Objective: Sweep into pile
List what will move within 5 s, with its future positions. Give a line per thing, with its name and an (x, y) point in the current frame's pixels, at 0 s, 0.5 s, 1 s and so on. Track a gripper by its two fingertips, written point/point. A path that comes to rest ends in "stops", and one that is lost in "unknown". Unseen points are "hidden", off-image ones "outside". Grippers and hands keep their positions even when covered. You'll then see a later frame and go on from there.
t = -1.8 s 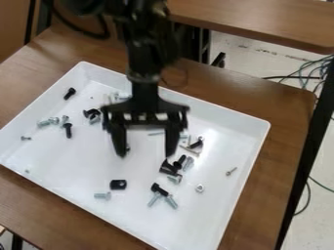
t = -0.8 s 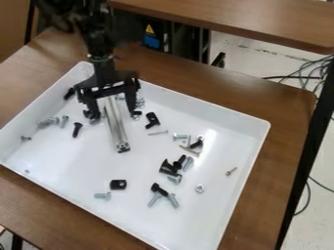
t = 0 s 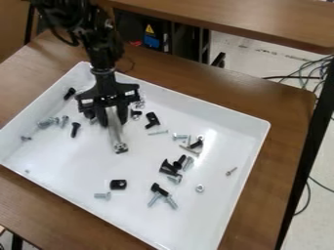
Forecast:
aluminum extrusion bar: (115, 124) (103, 117) (84, 126) (63, 138) (50, 146) (59, 134) (74, 112) (84, 108) (128, 122) (183, 152) (162, 143)
black socket bolt: (69, 94) (69, 94) (69, 94) (69, 94) (69, 94) hidden hidden hidden (79, 100) (64, 99) (64, 99)
black round-head screw: (75, 129) (70, 130) (70, 130) (72, 130) (72, 130) (76, 127) (86, 123) (91, 126) (126, 139) (180, 180) (184, 186)
black socket bolt: (159, 190) (159, 190) (159, 190) (159, 190) (159, 190) (159, 190) (159, 190) (159, 190) (159, 190) (159, 190) (153, 193)
silver bolt: (154, 199) (154, 199) (154, 199) (154, 199) (154, 199) (154, 199) (154, 199) (154, 199) (154, 199) (154, 200) (147, 203)
silver round-head screw: (171, 202) (171, 202) (172, 201) (172, 201) (172, 201) (171, 201) (171, 201) (173, 201) (172, 201) (172, 201) (167, 214)
silver hex nut: (200, 188) (200, 188) (200, 188) (200, 188) (200, 188) (200, 188) (200, 188) (200, 188) (200, 188) (200, 189) (202, 195)
small gray screw: (26, 138) (26, 138) hidden hidden hidden hidden (34, 129) (40, 126) (42, 126) (37, 128) (34, 130)
silver round-head screw: (94, 121) (92, 121) (92, 121) (92, 121) (92, 121) (93, 122) (94, 125) (98, 133) (119, 151) (154, 165) (162, 164)
silver round-head screw: (175, 179) (175, 179) (175, 179) (175, 179) (175, 179) (175, 179) (175, 179) (175, 179) (175, 179) (171, 189) (162, 197)
long black screw: (169, 172) (169, 172) (169, 172) (169, 172) (169, 172) (169, 172) (169, 172) (169, 172) (169, 172) (172, 183) (167, 192)
black countersunk screw: (169, 166) (169, 166) (169, 166) (169, 166) (169, 166) (169, 166) (169, 166) (169, 166) (169, 166) (174, 178) (180, 195)
black countersunk screw: (180, 162) (180, 162) (180, 162) (180, 162) (180, 162) (180, 162) (180, 162) (180, 162) (180, 162) (192, 174) (197, 187)
silver bolt: (188, 164) (188, 164) (188, 164) (188, 164) (188, 164) (188, 164) (188, 164) (188, 164) (188, 164) (201, 174) (205, 188)
black round-head screw: (196, 144) (196, 144) (196, 144) (196, 144) (196, 144) (196, 144) (196, 144) (196, 144) (196, 144) (221, 176) (226, 191)
long brass-colored screw: (189, 150) (189, 150) (189, 150) (189, 150) (189, 150) (189, 150) (189, 150) (189, 150) (189, 150) (212, 170) (215, 181)
silver bolt: (180, 137) (180, 137) (180, 137) (180, 137) (180, 137) (180, 137) (180, 137) (180, 137) (180, 137) (219, 165) (224, 171)
black T-slot nut: (152, 118) (152, 118) (152, 118) (152, 118) (152, 118) (152, 118) (152, 118) (155, 118) (169, 121) (224, 146) (230, 150)
thin silver screw: (158, 133) (158, 133) (158, 133) (158, 133) (158, 133) (158, 133) (158, 133) (158, 133) (158, 134) (196, 164) (198, 173)
short black screw: (136, 113) (136, 113) (136, 113) (136, 113) (136, 113) (136, 113) (136, 113) (139, 114) (154, 123) hidden (223, 156)
silver bolt: hidden (125, 98) (125, 98) (125, 98) (125, 98) (125, 98) (125, 98) (125, 98) hidden hidden (224, 139)
silver round-head screw: (44, 123) (44, 123) hidden hidden hidden hidden hidden hidden hidden hidden (207, 159)
silver round-head screw: (64, 121) (64, 121) (64, 121) (64, 121) (64, 121) hidden hidden (93, 100) hidden hidden (214, 139)
black robot gripper: (104, 127)/(123, 124) (92, 120)/(112, 116) (73, 128)/(92, 121) (51, 140)/(69, 130) (38, 148)/(56, 137) (48, 136)/(67, 130) (64, 113)/(85, 115) (77, 105)/(95, 110) (123, 114)/(140, 122) (179, 144)/(196, 154) (158, 133)/(176, 143)

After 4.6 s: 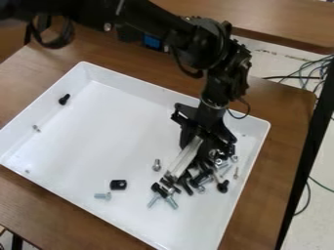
aluminum extrusion bar: (185, 157) (157, 139) (109, 113) (86, 131) (63, 149) (74, 167) (115, 189) (149, 197) (161, 191) (142, 166) (122, 141)
black round-head screw: (185, 186) (183, 186) (183, 186) (183, 186) (183, 186) (183, 186) (183, 186) hidden hidden hidden (192, 168)
black T-slot nut: (118, 185) (118, 185) (118, 185) (118, 185) (118, 185) (118, 185) (133, 191) (166, 199) (188, 204) (191, 207) (195, 210)
silver bolt: (103, 196) (103, 196) (103, 196) (103, 196) (103, 196) (103, 196) (123, 201) (161, 210) (185, 217) (190, 220) (194, 224)
black socket bolt: (159, 190) (152, 194) (150, 195) (150, 195) (150, 195) (150, 195) (150, 196) (174, 197) (191, 199) (198, 202) (204, 205)
silver bolt: (154, 200) (145, 203) (143, 204) (143, 204) (143, 204) (143, 204) (143, 204) (171, 210) (190, 216) (195, 220) (199, 224)
silver round-head screw: (171, 202) (166, 217) (171, 231) (168, 229) (166, 227) (165, 220) (166, 211) (175, 230) (180, 242) stops
silver hex nut: (201, 189) (203, 197) (203, 198) (203, 198) (203, 198) (203, 198) (203, 198) (209, 200) (214, 201) (218, 200) (223, 200)
small gray screw: (36, 128) (33, 131) (30, 136) (31, 139) stops
tiny metal screw: (27, 171) (27, 171) (27, 171) hidden hidden hidden (53, 169) (48, 173) (46, 175) (47, 173) (48, 171)
silver round-head screw: (157, 165) (164, 164) (163, 164) (154, 160) (145, 157) (141, 152) hidden hidden (153, 148) stops
silver round-head screw: (169, 191) (161, 198) (159, 199) (159, 199) (159, 199) (159, 199) (159, 199) (180, 205) (196, 208) (205, 208) (213, 208)
long black screw: (171, 186) (166, 194) (165, 195) (165, 195) (165, 195) (165, 195) (165, 195) (185, 198) (199, 199) (204, 199) (208, 198)
black countersunk screw: (173, 181) (181, 198) (183, 216) (183, 216) (183, 216) (183, 215) (184, 218) (187, 222) (190, 226) (197, 230) (204, 235)
black countersunk screw: (197, 180) (197, 188) (197, 190) (197, 190) (197, 190) (197, 190) (197, 190) (203, 190) (208, 190) (211, 190) (214, 190)
silver bolt: (206, 181) (205, 189) (205, 191) (205, 191) (205, 191) (205, 191) (205, 191) (211, 189) (215, 188) (218, 186) (220, 185)
black round-head screw: (223, 186) (227, 192) stops
long brass-colored screw: (216, 176) (215, 183) (215, 184) (215, 184) (215, 184) (215, 184) (215, 184) (218, 183) (221, 181) (223, 179) (225, 178)
silver round-head screw: hidden (214, 139) (214, 139) (214, 139) (214, 139) (211, 136) (203, 133) (204, 136) stops
black robot gripper: (183, 149)/(200, 159) (152, 130)/(170, 140) (103, 105)/(121, 115) (82, 122)/(99, 133) (60, 139)/(77, 150) (72, 157)/(89, 168) (113, 178)/(131, 189) (142, 190)/(164, 196) (151, 188)/(175, 189) (131, 165)/(153, 164) (111, 143)/(132, 138)

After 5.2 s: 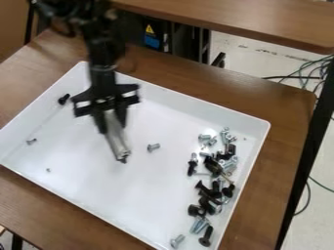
aluminum extrusion bar: (114, 131) (86, 130) (70, 126) (73, 118) (76, 108) (98, 116) (145, 143) (182, 169) (164, 160) (132, 141) (113, 130)
black socket bolt: (64, 99) hidden hidden hidden hidden hidden (89, 81) stops
black round-head screw: (192, 168) (192, 168) (192, 168) (192, 168) (192, 168) (192, 168) (195, 172) (204, 182) (206, 185) stops
silver bolt: (196, 225) (196, 225) (196, 225) (196, 225) (196, 225) (196, 225) (196, 226) (194, 227) (194, 229) (193, 231) (193, 233)
black socket bolt: (207, 206) (207, 206) (207, 206) (207, 206) (207, 206) (207, 206) (207, 207) (206, 209) (206, 211) (206, 213) (206, 214)
silver round-head screw: (177, 241) (174, 228) (173, 218) (175, 214) (173, 218) (174, 217) (174, 215) (173, 218) (174, 225) (176, 234) (177, 239)
thin metal screw: (231, 171) (231, 171) (231, 171) (231, 171) (231, 171) (231, 171) (232, 171) (237, 172) stops
tiny metal screw: (48, 170) (47, 174) (48, 176) (53, 175) (55, 173) stops
silver round-head screw: (153, 147) (153, 147) (153, 147) (153, 147) (153, 147) (153, 147) (165, 156) (194, 177) (200, 183) (200, 185) (200, 186)
long black screw: (210, 198) (210, 198) (210, 198) (210, 198) (210, 198) (210, 198) (210, 199) (210, 201) (210, 202) (210, 204) (210, 205)
silver bolt: (221, 184) (221, 184) (221, 184) (221, 184) (221, 184) (221, 184) (221, 186) (221, 189) (221, 190) stops
silver bolt: (229, 166) (229, 166) (229, 166) (229, 166) (229, 166) (229, 166) (231, 167) (236, 167) stops
black T-slot nut: (230, 150) (230, 150) (230, 150) (230, 150) (230, 150) (230, 150) (232, 150) (236, 150) stops
thin silver screw: (201, 174) (201, 174) (201, 174) (201, 174) (201, 174) (201, 174) (205, 176) (212, 183) (214, 185) stops
short black screw: (223, 156) (223, 156) (223, 156) (223, 156) (223, 156) (223, 156) (223, 156) hidden hidden hidden (229, 160)
silver round-head screw: (207, 156) (207, 156) (207, 156) (207, 156) (207, 156) (207, 156) (207, 156) hidden hidden hidden (214, 160)
silver round-head screw: (204, 137) (204, 137) (204, 137) (204, 137) (204, 137) (204, 137) (204, 137) hidden hidden hidden (220, 150)
black robot gripper: (103, 134)/(123, 128) (75, 132)/(95, 126) (61, 128)/(80, 122) (64, 119)/(84, 117) (68, 108)/(87, 111) (93, 111)/(109, 120) (142, 135)/(158, 146) (178, 160)/(197, 170) (158, 153)/(178, 160) (124, 138)/(144, 142) (104, 129)/(124, 130)

